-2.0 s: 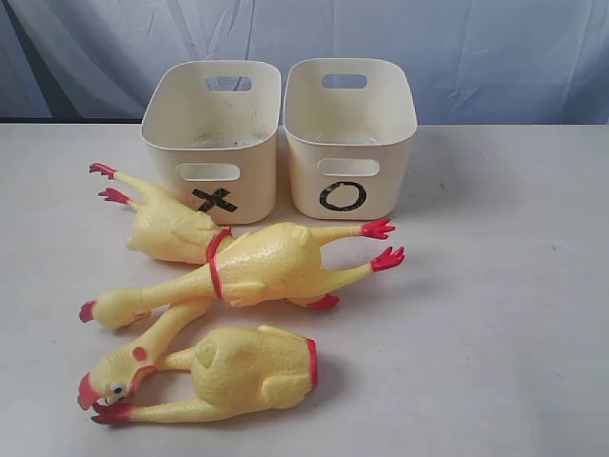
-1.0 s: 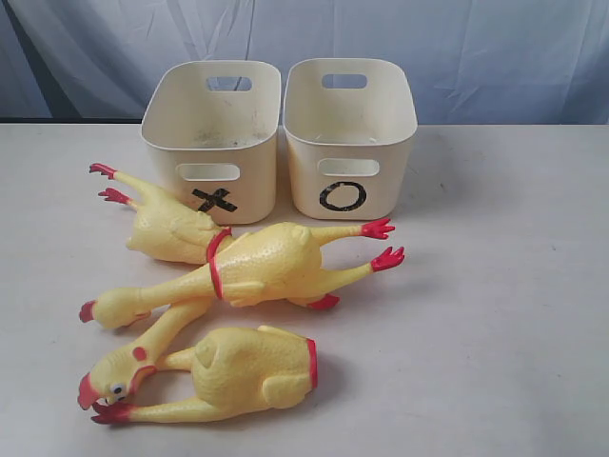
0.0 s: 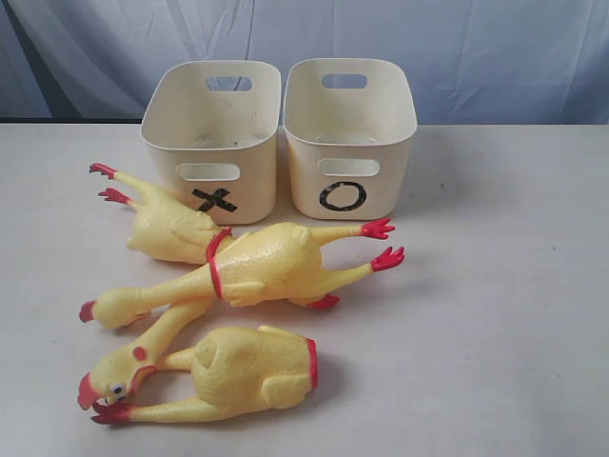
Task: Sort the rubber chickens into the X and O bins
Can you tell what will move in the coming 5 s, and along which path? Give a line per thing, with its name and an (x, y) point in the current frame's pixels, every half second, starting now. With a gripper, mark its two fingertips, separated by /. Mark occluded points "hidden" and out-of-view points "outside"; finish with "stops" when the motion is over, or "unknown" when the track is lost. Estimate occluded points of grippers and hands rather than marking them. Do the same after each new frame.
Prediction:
robot's left gripper: outside outside outside outside outside (4, 227)/(4, 227) (48, 274)/(81, 297) (77, 339)/(116, 364) (85, 364)/(125, 382) (97, 355)/(138, 379) (98, 366)/(139, 389)

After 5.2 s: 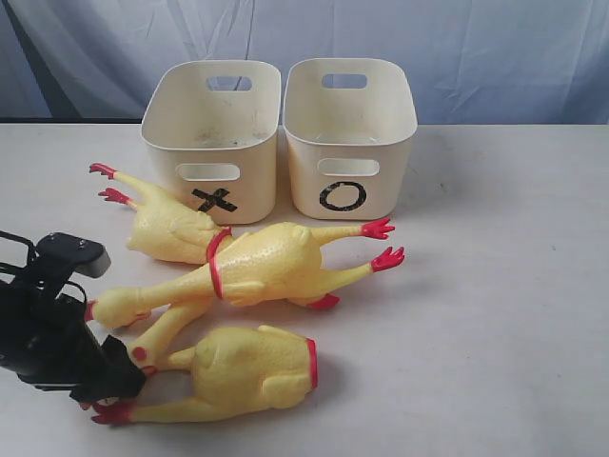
detached rubber chicken head and neck: (145, 352) (147, 354) (150, 355) (147, 359) (138, 359) (104, 345) (70, 331) (73, 343) (85, 356) (95, 348) (94, 305)
headless rubber chicken body: (233, 377) (236, 378) (240, 379) (245, 383) stops
robot's left gripper: (98, 365)/(139, 387) (102, 370)/(143, 389) (110, 374)/(135, 386) (112, 388)/(135, 399) (91, 377)/(110, 391) (35, 370)/(51, 390) (2, 330)/(17, 353) (2, 325)/(18, 346) (14, 371)/(31, 391) (25, 366)/(42, 385) (16, 336)/(34, 357)

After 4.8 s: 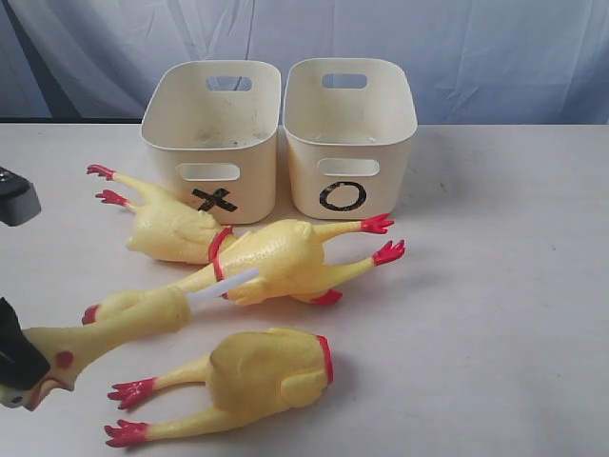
detached rubber chicken head and neck: (93, 339) (94, 255) (100, 96) (146, 55) (186, 59) (201, 73) (199, 92) (202, 99) (205, 104) (225, 160) (225, 160)
robot's left gripper: (19, 357)/(36, 377) (17, 276)/(37, 296) (44, 122)/(72, 138) (105, 72)/(129, 83) (163, 65)/(184, 69) (176, 111)/(195, 115) (166, 120)/(185, 125) (166, 115)/(190, 120) (166, 122)/(192, 127) (156, 108)/(198, 116) (139, 48)/(140, 49)

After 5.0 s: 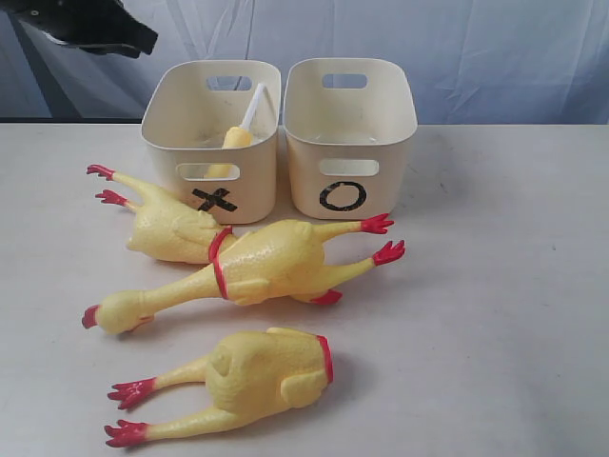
robot's left gripper: (139, 48)/(140, 49) (97, 109)/(98, 109) (63, 178)/(63, 179) (50, 215)/(51, 215) (31, 266)/(31, 267) (34, 280)/(35, 281) (25, 243)/(26, 244) outside outside outside outside
robot's right gripper: outside outside outside outside outside outside outside outside (436, 140)/(436, 140) (260, 195)/(260, 194) (177, 266)/(177, 265)

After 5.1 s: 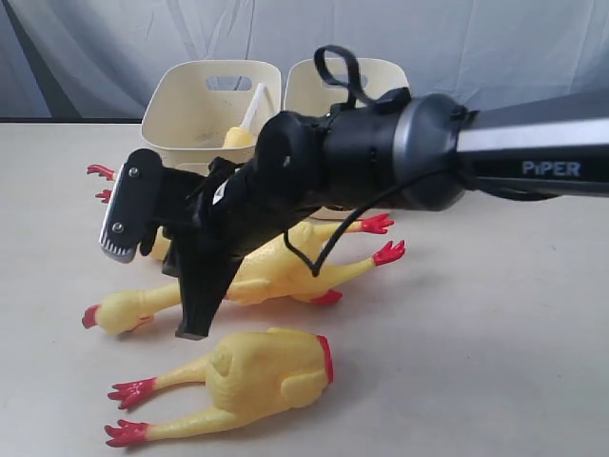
whole yellow rubber chicken: (254, 269) (254, 269) (254, 269) (254, 270) (254, 271) (253, 273) (249, 273) (247, 239) (301, 181) (439, 154) (574, 136)
robot's right gripper: (168, 269)/(169, 268) (123, 274)/(123, 273) (127, 299)/(128, 265) (132, 314)/(133, 266) (148, 325)/(144, 280) (147, 319)/(145, 294) (134, 302)/(134, 281) (106, 255)/(107, 232) (101, 184)/(99, 155) (249, 98)/(256, 64) outside

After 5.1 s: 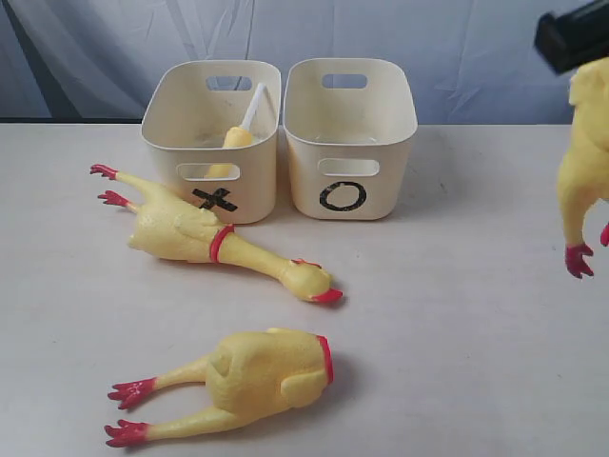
whole yellow rubber chicken: (601, 133) (576, 97) (569, 33) (523, 0) (444, 0) (409, 16) (373, 36) (360, 81) (363, 103) (358, 111) (341, 112)
robot's right gripper: outside outside outside outside outside outside outside outside (382, 6)/(390, 11) (375, 8)/(396, 20) (374, 5)/(396, 18)

